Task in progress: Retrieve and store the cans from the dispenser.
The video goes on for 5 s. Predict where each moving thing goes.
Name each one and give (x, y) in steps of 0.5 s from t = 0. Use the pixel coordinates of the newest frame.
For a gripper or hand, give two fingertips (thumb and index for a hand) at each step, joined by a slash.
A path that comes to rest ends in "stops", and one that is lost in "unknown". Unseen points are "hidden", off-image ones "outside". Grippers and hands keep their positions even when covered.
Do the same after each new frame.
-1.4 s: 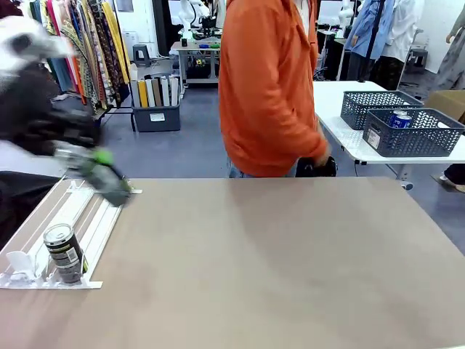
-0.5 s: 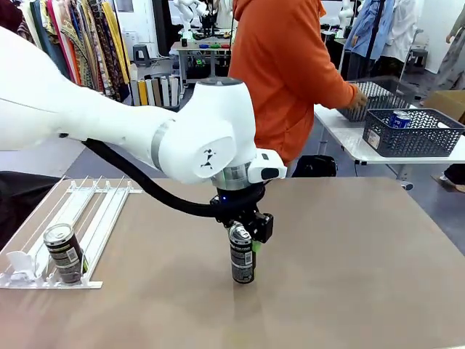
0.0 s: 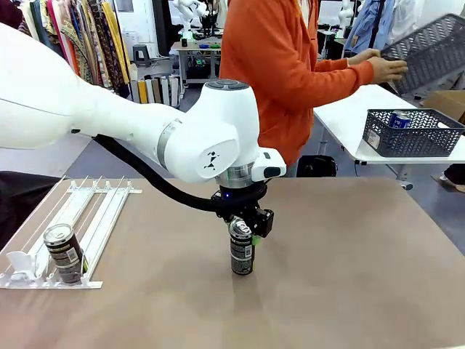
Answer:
black drink can: (242, 246) (242, 247) (243, 248) (243, 249) (243, 249) (243, 249) (243, 249) (243, 249) (262, 233) (342, 177) (371, 198)
dark gray plastic basket: (426, 55) (409, 119) (392, 183) (382, 222) stops
hand on the left: (403, 63)/(408, 70) (371, 104)/(372, 113) (339, 145)/(336, 157) (298, 174)/(293, 187) (245, 185)/(239, 196) (231, 179)/(227, 188) (228, 169)/(225, 176) (254, 220)/(239, 231) (275, 222)/(263, 231) (349, 159)/(354, 177) (369, 182)/(372, 192)
hand on the right: (380, 53)/(387, 57) (373, 96)/(388, 99) (365, 139)/(389, 141) (353, 167)/(376, 171) (333, 173)/(340, 183) (319, 177)/(323, 187) (307, 180)/(310, 190) (300, 177)/(303, 188) (299, 177)/(302, 187) outside outside
robot's left gripper: (256, 243)/(236, 232) (263, 237)/(232, 222) (243, 179)/(206, 175) (101, 125)/(81, 150) outside outside outside outside (45, 206)/(2, 204) (59, 209)/(15, 206) (75, 218)/(35, 216)

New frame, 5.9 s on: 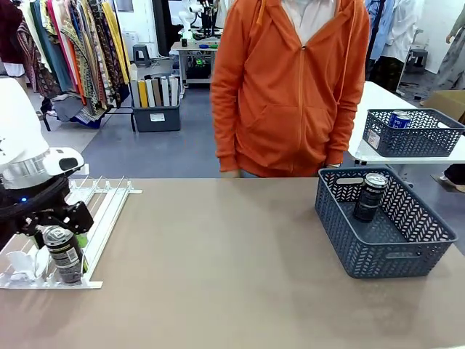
black drink can: (66, 254) (65, 254) (63, 249) (42, 222) (27, 204) (43, 203) (107, 216) (193, 240) (209, 245) stops
hand on the left: (238, 183)/(232, 194) (234, 184)/(229, 195) (233, 184)/(228, 195) (226, 184)/(220, 195) (219, 187)/(214, 197) (216, 189)/(210, 199) outside outside outside outside (221, 176)/(214, 186)
hand on the right: (326, 174)/(329, 185) (323, 174)/(326, 185) (323, 175)/(326, 186) (320, 177)/(324, 187) (305, 177)/(309, 187) (297, 177)/(301, 187) stops
robot's left gripper: (83, 246)/(44, 245) (81, 247)/(49, 247) (77, 247)/(51, 247) (61, 218)/(32, 217) (28, 189)/outside (39, 194)/(8, 197) (163, 207)/(137, 205) (223, 240)/(200, 234) (222, 243)/(199, 235) (227, 241)/(196, 230) (226, 223)/(191, 214)

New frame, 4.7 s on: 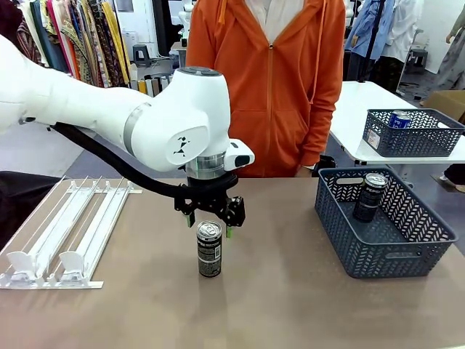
black drink can: (209, 249) (209, 249) (209, 249) (244, 229) (344, 171) (344, 191) (344, 195) (344, 195) (344, 195) (344, 195) (341, 190)
hand on the left: outside (221, 176)/(214, 186) (224, 196)/(209, 206) (254, 206)/(245, 220) (346, 147)/(343, 162) (315, 147)/(316, 158) (253, 159)/(247, 168) (234, 185)/(229, 195) (244, 183)/(239, 192) (285, 174)/(278, 189) (325, 167)/(321, 194)
hand on the right: (296, 177)/(300, 187) (294, 177)/(299, 187) (292, 175)/(296, 185) (295, 174)/(299, 185) (304, 174)/(308, 184) (317, 173)/(321, 183) (324, 173)/(328, 184) (326, 173)/(329, 184) (323, 173)/(327, 182) (346, 170)/(356, 180) (379, 162)/(394, 172)
robot's left gripper: (229, 236)/(194, 225) (213, 211)/(175, 205) (107, 177)/(82, 195) outside/(1, 214) stops

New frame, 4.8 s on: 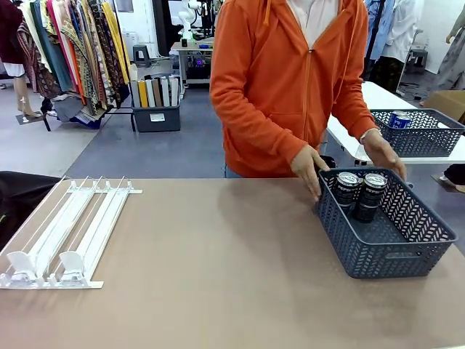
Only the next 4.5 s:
black drink can: (371, 197) (360, 183) (395, 104) hidden hidden (363, 108) stops
black drink can: (344, 195) (338, 184) (387, 115) hidden hidden (361, 114) stops
dark gray plastic basket: (382, 222) (376, 206) (421, 112) (396, 103) (365, 112) (380, 112) stops
hand on the left: (328, 169)/(320, 196) (320, 164)/(323, 191) (397, 101)/(400, 111) (384, 97)/(388, 104) (355, 108)/(358, 114) (353, 116)/(350, 124) outside (229, 185)/(223, 196) (230, 187)/(224, 197) (224, 187)/(218, 197)
hand on the right: (389, 166)/(405, 180) (365, 157)/(378, 160) (379, 86)/(388, 88) outside outside outside (314, 174)/(319, 179) (314, 177)/(319, 186) (315, 179)/(319, 188) (312, 180)/(316, 189)

